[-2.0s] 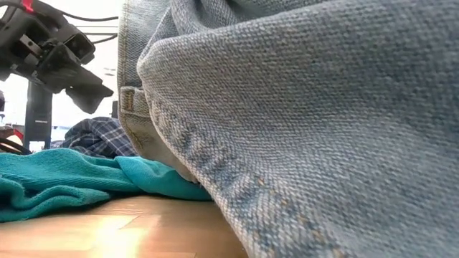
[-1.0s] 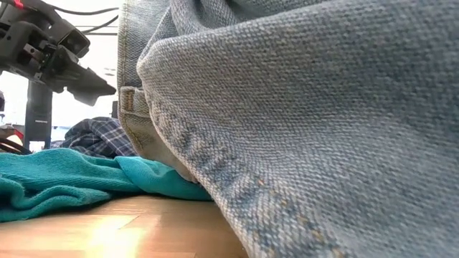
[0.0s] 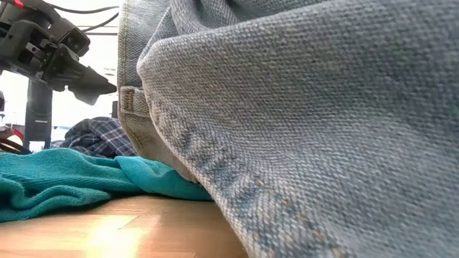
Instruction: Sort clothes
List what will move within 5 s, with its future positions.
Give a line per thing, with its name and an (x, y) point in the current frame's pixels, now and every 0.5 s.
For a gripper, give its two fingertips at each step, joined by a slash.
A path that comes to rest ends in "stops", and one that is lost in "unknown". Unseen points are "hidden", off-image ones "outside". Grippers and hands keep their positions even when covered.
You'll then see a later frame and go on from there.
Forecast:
robot's left gripper: (115, 89)/(105, 83) (115, 89)/(105, 82) (117, 87)/(109, 80) (119, 89)/(111, 82) (118, 90)/(110, 84) (120, 84)/(113, 77) (116, 86)/(108, 77) (112, 94)/(105, 88) stops
robot's right gripper: outside (280, 26)/(280, 26) (283, 57)/(286, 58) (280, 44)/(284, 48) (303, 18)/(306, 25) (332, 14)/(334, 21) (348, 42)/(349, 45) (322, 84)/(326, 87) (310, 123)/(317, 126) (305, 151)/(314, 155) (292, 172)/(297, 173)

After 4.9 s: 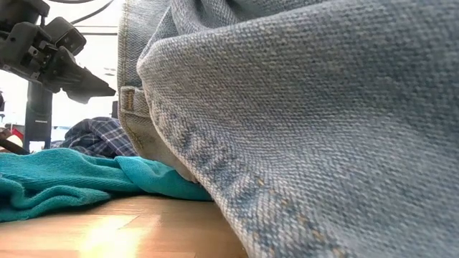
robot's right gripper: (296, 170)/(303, 171) (284, 156)/(284, 156) (258, 86)/(259, 87) (241, 5)/(242, 5) (258, 16)/(259, 16) (279, 64)/(280, 64) (284, 89)/(288, 90) (279, 84)/(286, 87) (290, 54)/(297, 59) (333, 25)/(338, 35) (393, 28)/(398, 37)

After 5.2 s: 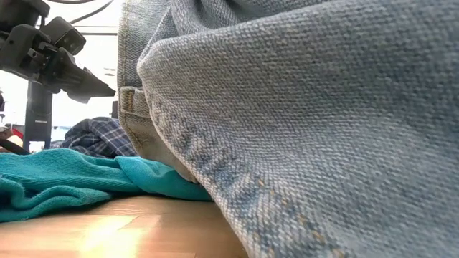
robot's right gripper: (415, 30)/(420, 38) outside outside outside (423, 81)/(424, 81) (336, 17)/(337, 18) outside (282, 56)/(286, 57) (274, 78)/(282, 81) (300, 30)/(307, 37) outside/(313, 9)

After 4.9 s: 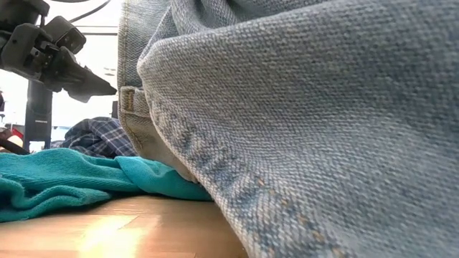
light blue jeans: (301, 115) (301, 115) (301, 115) (302, 116) (303, 117) (300, 121) (301, 118) (306, 111) (325, 104) (336, 103) (345, 114)
robot's right gripper: outside/(314, 10) outside/(311, 15) outside/(314, 13) outside (347, 20)/(325, 53) (303, 95)/(290, 109) (291, 91)/(291, 91) (276, 17)/(276, 17) outside outside outside

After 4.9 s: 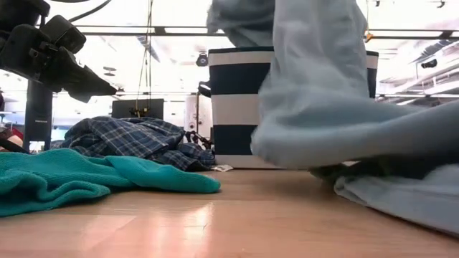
light blue jeans: (344, 113) (346, 119) (349, 125) (348, 126) (348, 127) (347, 128) (347, 128) (347, 128) (347, 128) (344, 129) (342, 136)
robot's right gripper: outside (278, 13)/(278, 13) (258, 82)/(258, 82) (258, 137)/(260, 137) (255, 107)/(265, 110) (278, 32)/(288, 42) outside/(330, 6) (357, 23)/(367, 35) (373, 90)/(379, 101) (336, 101)/(340, 116) (302, 128)/(303, 132)

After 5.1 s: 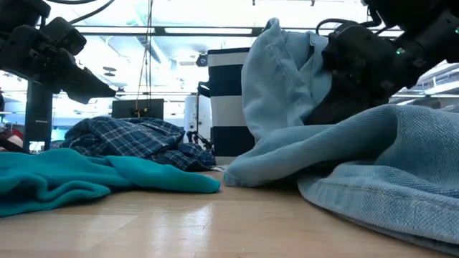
light blue jeans: (341, 138) (318, 122) (303, 82) (288, 42) (290, 55) (295, 81) (298, 97) hidden hidden hidden hidden
teal knit garment: (81, 178) (74, 177) stops
robot's right gripper: (300, 129)/(301, 130) (258, 24)/(258, 25) outside outside outside (272, 49)/(273, 49) (268, 76)/(268, 76) (260, 87)/(260, 87) (252, 137)/(253, 138) (245, 124)/(251, 128) (270, 73)/(276, 79)

